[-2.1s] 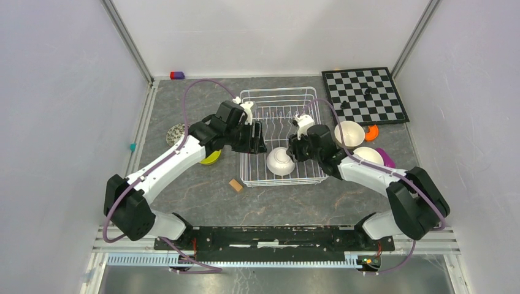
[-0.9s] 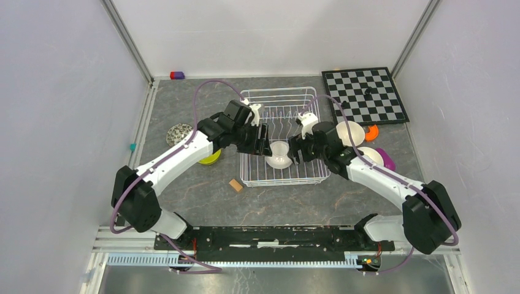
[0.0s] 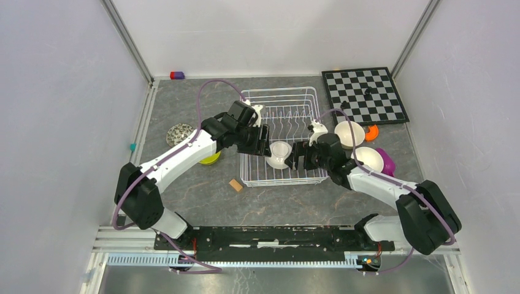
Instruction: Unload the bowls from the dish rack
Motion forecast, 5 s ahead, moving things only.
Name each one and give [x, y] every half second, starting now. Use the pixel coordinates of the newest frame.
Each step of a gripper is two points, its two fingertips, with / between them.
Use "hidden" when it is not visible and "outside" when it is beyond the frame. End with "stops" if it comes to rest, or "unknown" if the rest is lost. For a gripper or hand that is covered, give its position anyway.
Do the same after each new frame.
white bowl: [279, 155] [279, 155] [283, 151] [293, 147] [293, 147] [289, 147] [282, 142] [242, 140] [207, 158] [203, 171] [206, 172]
robot's left gripper: [257, 153]/[271, 155] [258, 150]/[272, 152] [259, 151]/[273, 153] [270, 148]/[290, 146] [286, 147]/[296, 145] [299, 145]/[299, 145] [296, 144]/[296, 144] [256, 135]/[256, 135] [221, 155]/[221, 155] [216, 167]/[216, 167] [220, 171]/[220, 171]
robot's right gripper: [286, 161]/[304, 158] [287, 149]/[302, 151] [294, 146]/[298, 147] [302, 147]/[304, 147] [302, 147]/[304, 147] [308, 146]/[311, 146] [315, 139]/[321, 138] [320, 140]/[330, 139] [321, 144]/[343, 141] [327, 144]/[352, 142] [332, 145]/[358, 144]

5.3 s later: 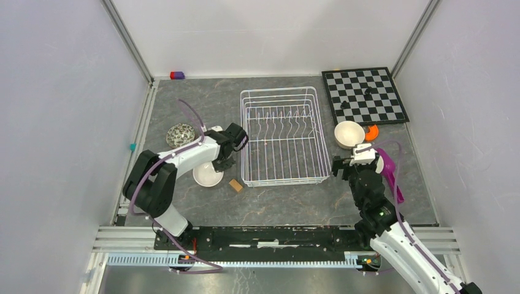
robot's left gripper: [222, 169]/[222, 169] [220, 165]/[230, 160] [207, 157]/[227, 147] [204, 155]/[224, 148] [205, 145]/[226, 143] [197, 142]/[219, 140] [187, 143]/[208, 138] [185, 143]/[206, 139] [187, 138]/[208, 137] stops
robot's right gripper: [333, 156]/[358, 154] [333, 154]/[357, 152] [337, 151]/[362, 149] [347, 148]/[371, 148] [349, 142]/[374, 143] [349, 142]/[373, 142] [344, 143]/[369, 140] stops

